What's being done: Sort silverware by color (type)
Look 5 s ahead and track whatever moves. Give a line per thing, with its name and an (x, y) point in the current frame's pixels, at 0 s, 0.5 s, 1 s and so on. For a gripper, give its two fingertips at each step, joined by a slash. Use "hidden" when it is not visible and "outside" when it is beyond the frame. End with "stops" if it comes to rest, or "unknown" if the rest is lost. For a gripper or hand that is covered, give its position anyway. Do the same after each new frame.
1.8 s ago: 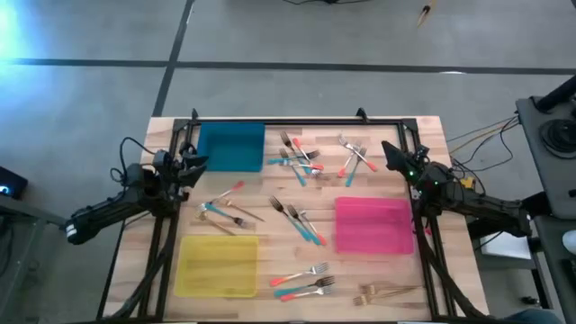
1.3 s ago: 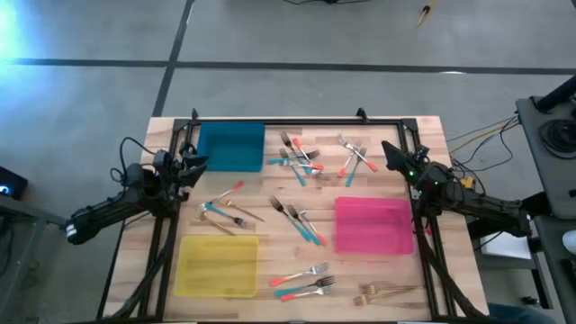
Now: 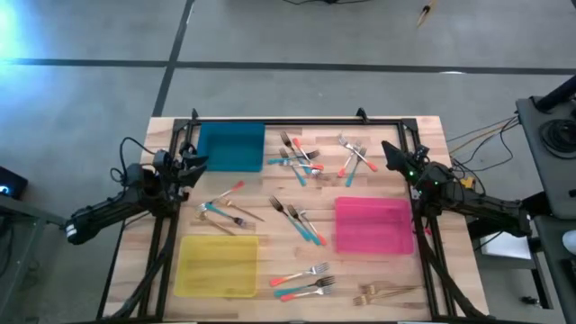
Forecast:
robot's right gripper: (382, 142)/(384, 142) (382, 142)/(384, 142) (382, 142)/(384, 142) (383, 141)/(386, 142) (383, 142)/(386, 142) (376, 147)/(378, 148) (377, 146)/(379, 146) (379, 145)/(382, 143) (366, 144)/(371, 141) (362, 141)/(367, 139) (358, 150)/(363, 146)

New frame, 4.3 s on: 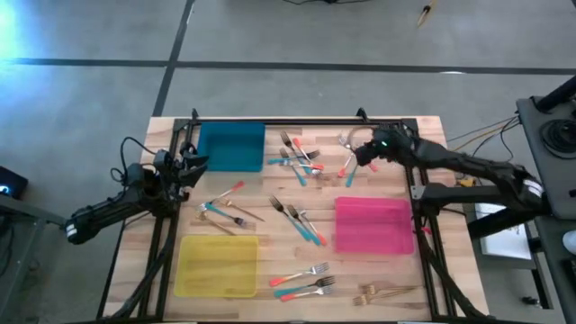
orange-handled fork: (358, 153) (358, 153) (358, 153) (358, 153) (358, 153) (358, 153) (362, 156) (361, 200) (370, 221) (373, 226) (374, 229)
robot's right gripper: (365, 140)/(371, 137) (360, 145)/(365, 142) (355, 151)/(360, 148) (352, 152)/(357, 149) (352, 152)/(355, 150) (356, 151)/(356, 151) (357, 149)/(357, 149) (355, 195)/(355, 195) (359, 218)/(360, 216) (351, 210)/(353, 206) (361, 162)/(367, 162)

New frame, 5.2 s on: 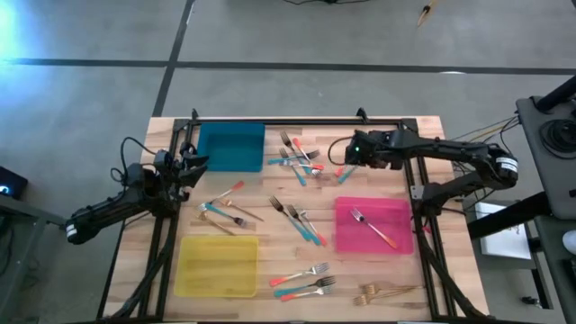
teal-handled fork: (355, 167) (355, 167) (355, 167) (354, 167) (355, 168) (355, 168) (330, 144) (291, 119) (261, 124) (241, 133) (241, 146)
robot's right gripper: (360, 158)/(366, 159) (351, 170)/(357, 171) (350, 166)/(356, 167) (348, 163)/(353, 164) (351, 165)/(353, 165) (358, 167)/(358, 167) (324, 134)/(324, 134) (295, 114)/(295, 114) (260, 115)/(260, 115) (242, 132)/(242, 132) (239, 140)/(239, 140)

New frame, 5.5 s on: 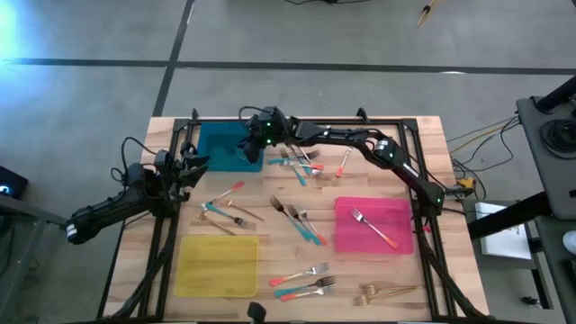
orange-handled fork: (346, 157) (346, 157) (346, 157) (346, 157) (346, 157) (345, 158) (342, 154) (344, 175) (353, 204) (370, 224) (372, 236)
robot's right gripper: (239, 141)/(240, 138) (284, 150)/(286, 146) (318, 164)/(321, 161) (337, 156)/(342, 155) (339, 157)/(344, 156) (343, 159)/(347, 159) (340, 152)/(340, 152) (333, 151)/(333, 151) (352, 208)/(352, 208) (370, 220)/(370, 219) (361, 219)/(364, 214)

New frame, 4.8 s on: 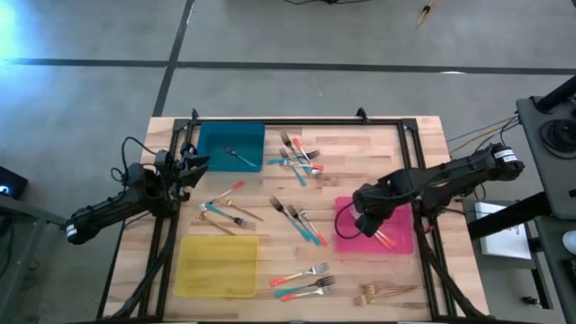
orange-handled fork: (303, 165) (303, 165) (303, 165) (303, 165) (303, 165) (304, 165) (304, 165) (308, 166) (321, 167) (347, 200) (364, 215)
robot's right gripper: (369, 221)/(372, 218) (338, 183)/(342, 179) (313, 168)/(315, 163) (305, 165)/(306, 160) (305, 163)/(306, 159) (307, 166)/(308, 162) (308, 170)/(309, 167) (308, 166)/(308, 166) (315, 162)/(315, 162) (346, 201)/(347, 200) (367, 220)/(367, 219)

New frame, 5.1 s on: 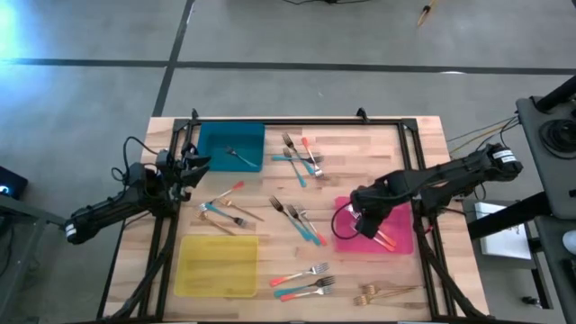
robot's right gripper: (367, 220)/(367, 219) (346, 206)/(348, 200) (310, 150)/(314, 146) (302, 145)/(306, 142) (306, 150)/(309, 147) (308, 150)/(310, 148) (309, 147)/(309, 147) (304, 146)/(304, 146) (305, 155)/(305, 154) (308, 155)/(312, 151) (310, 155)/(311, 153)

